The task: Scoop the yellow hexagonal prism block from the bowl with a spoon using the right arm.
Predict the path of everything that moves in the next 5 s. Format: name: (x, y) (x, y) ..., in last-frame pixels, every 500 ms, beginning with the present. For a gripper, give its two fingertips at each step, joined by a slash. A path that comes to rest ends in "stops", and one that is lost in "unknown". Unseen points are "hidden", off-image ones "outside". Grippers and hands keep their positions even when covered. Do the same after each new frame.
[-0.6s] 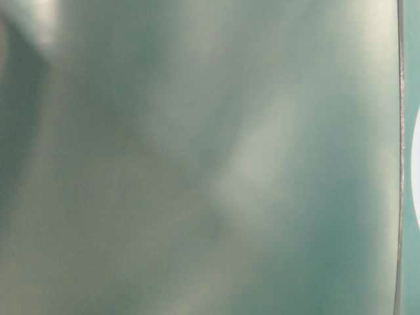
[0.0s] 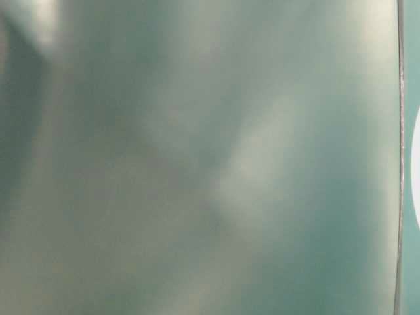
red plastic spoon: hidden hidden hidden hidden hidden hidden hidden hidden hidden (388, 46) (396, 68)
robot's right gripper: outside outside outside outside outside outside outside outside outside (344, 20)/(345, 31) (360, 57)/(357, 63)

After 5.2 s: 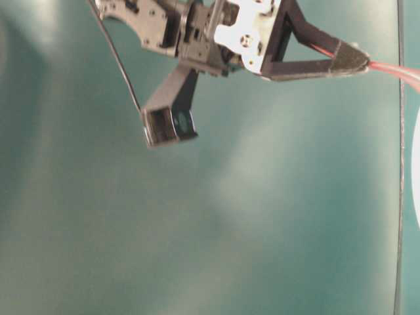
red plastic spoon: (403, 72) (409, 76) (416, 82) (419, 93) (419, 115) (419, 144) (419, 158) (417, 183) (386, 182) (329, 179) (249, 153)
yellow hexagonal prism block: hidden hidden hidden hidden hidden hidden hidden hidden hidden (349, 236) (254, 194)
robot's right gripper: (368, 64)/(364, 69) (372, 69)/(368, 74) (394, 83)/(387, 86) (414, 100)/(405, 102) outside/(410, 129) (408, 157)/(399, 153) (401, 168)/(392, 163) (381, 183)/(374, 177) (360, 183)/(355, 177) (296, 165)/(298, 161) (191, 113)/(201, 113)

